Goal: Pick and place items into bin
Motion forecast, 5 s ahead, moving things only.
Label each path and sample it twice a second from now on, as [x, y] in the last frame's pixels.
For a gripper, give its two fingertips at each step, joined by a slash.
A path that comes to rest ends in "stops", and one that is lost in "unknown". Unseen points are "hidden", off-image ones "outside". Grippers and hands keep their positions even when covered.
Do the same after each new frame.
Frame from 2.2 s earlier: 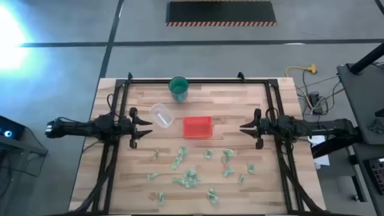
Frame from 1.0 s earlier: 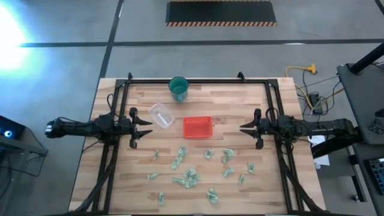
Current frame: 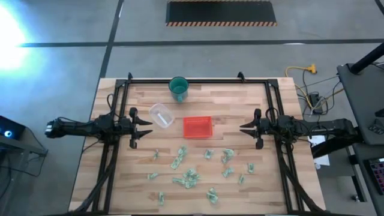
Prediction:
robot's left gripper: [153, 125]/[153, 131] [153, 125]/[153, 131] [153, 125]/[153, 131] [149, 118]/[149, 124] [151, 131]/[149, 137] [157, 148]/[154, 155] [168, 142]/[167, 148] [160, 143]/[161, 149] [156, 145]/[158, 150] [155, 147]/[157, 153] [155, 150]/[157, 157]
robot's right gripper: [239, 130]/[239, 127] [239, 130]/[239, 127] [240, 128]/[240, 126] [242, 125]/[242, 122] [244, 126]/[244, 123] [242, 134]/[241, 132] [240, 134]/[240, 131] [239, 135]/[238, 132] [238, 136]/[238, 133] stops

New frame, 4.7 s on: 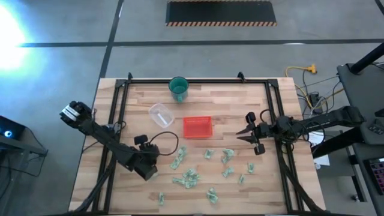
robot's left gripper: [155, 148]/[157, 156] [155, 150]/[158, 158] [157, 154]/[157, 155] [172, 147]/[172, 148] [188, 130]/[188, 130] [192, 127]/[192, 128] [196, 126]/[196, 131] [186, 143]/[185, 150] [165, 160]/[162, 168] [160, 158]/[159, 166] [160, 158]/[159, 166]
robot's right gripper: [236, 137]/[235, 134] [236, 137]/[235, 135] [236, 137]/[235, 135] [236, 138]/[235, 135] [236, 137]/[235, 135] [236, 137]/[235, 135] [234, 139]/[234, 137] [228, 152]/[227, 149] [214, 156]/[214, 154] [210, 158]/[209, 156] [210, 155]/[210, 152]

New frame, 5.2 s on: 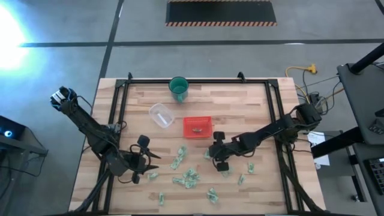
folded green paper: [208, 154] [208, 154] [208, 154] [206, 148] [205, 138] [203, 127] stops
robot's left gripper: [160, 158]/[159, 166] [160, 158]/[159, 166] [160, 158]/[159, 166] [160, 158]/[159, 165] [161, 156]/[159, 164] [161, 156]/[159, 164] [156, 164]/[154, 171] [153, 173]/[152, 180] [150, 172]/[150, 179] [149, 175]/[149, 175] [163, 161]/[163, 161]
robot's right gripper: [210, 155]/[209, 151] [210, 156]/[210, 150] [210, 153]/[210, 152] [208, 152]/[208, 152] [206, 127]/[206, 127] [206, 126]/[206, 123] [210, 136]/[211, 129] [213, 149]/[213, 143] [214, 151]/[213, 146] [214, 152]/[213, 146] [215, 154]/[214, 150]

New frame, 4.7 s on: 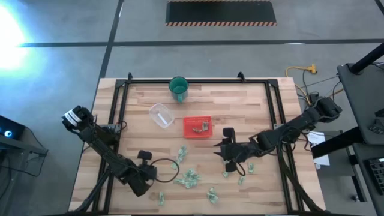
crumpled green paper: hidden hidden [188, 137] [196, 127] hidden hidden hidden [188, 132] stops
robot's left gripper: [152, 173]/[152, 173] [170, 151]/[170, 151] [186, 133]/[186, 133] [191, 123]/[191, 123] [192, 120]/[192, 124] [183, 134]/[182, 139] [171, 145]/[170, 151] [170, 146]/[169, 152] [168, 155]/[167, 161] [166, 170]/[164, 175] [165, 175]/[163, 180]
robot's right gripper: [214, 152]/[214, 147] [217, 157]/[217, 153] [228, 170]/[228, 167] [230, 174]/[230, 171] [230, 171]/[229, 168] [229, 174]/[228, 168] [228, 175]/[228, 168] [228, 173]/[228, 171] [221, 170]/[221, 169] [208, 142]/[208, 142] [205, 124]/[205, 123]

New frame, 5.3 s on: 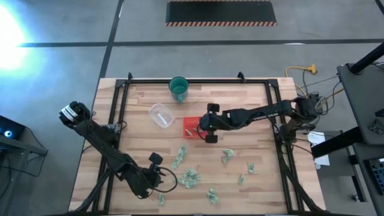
robot's left gripper: [165, 176]/[163, 181] [161, 182]/[158, 187] [162, 190]/[160, 195] [163, 192]/[161, 197] [162, 192]/[160, 197] [161, 195]/[159, 199] [161, 196]/[159, 199] [162, 195]/[161, 197] [163, 194]/[159, 200] [164, 195]/[161, 201] [163, 197]/[161, 201]
robot's right gripper: [203, 123]/[203, 122] [203, 126]/[203, 121] [203, 136]/[203, 131] [203, 138]/[203, 133] [203, 138]/[203, 134] [206, 139]/[205, 134] stops

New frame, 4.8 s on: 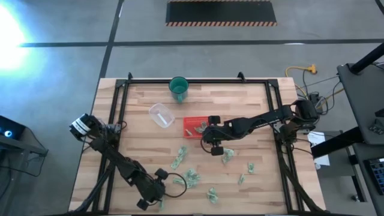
rolled green paper: [162, 203] [162, 203] [164, 197] hidden hidden hidden hidden hidden hidden [179, 157] [189, 137]
robot's left gripper: [163, 197]/[160, 201] [164, 196]/[162, 200] [166, 187]/[164, 191] [164, 171]/[164, 175] [165, 176]/[163, 182] [167, 177]/[163, 187] [167, 178]/[163, 186] [163, 181]/[163, 182] [168, 175]/[168, 175] [179, 151]/[179, 151] [187, 133]/[187, 133]
robot's right gripper: [207, 138]/[206, 136] [207, 138]/[207, 136] [207, 138]/[207, 136] [209, 138]/[208, 136] [209, 139]/[209, 136] [209, 139]/[209, 136] [209, 139]/[209, 136] [209, 139]/[209, 136] [209, 139]/[209, 136] [211, 139]/[211, 137] [219, 141]/[219, 139]

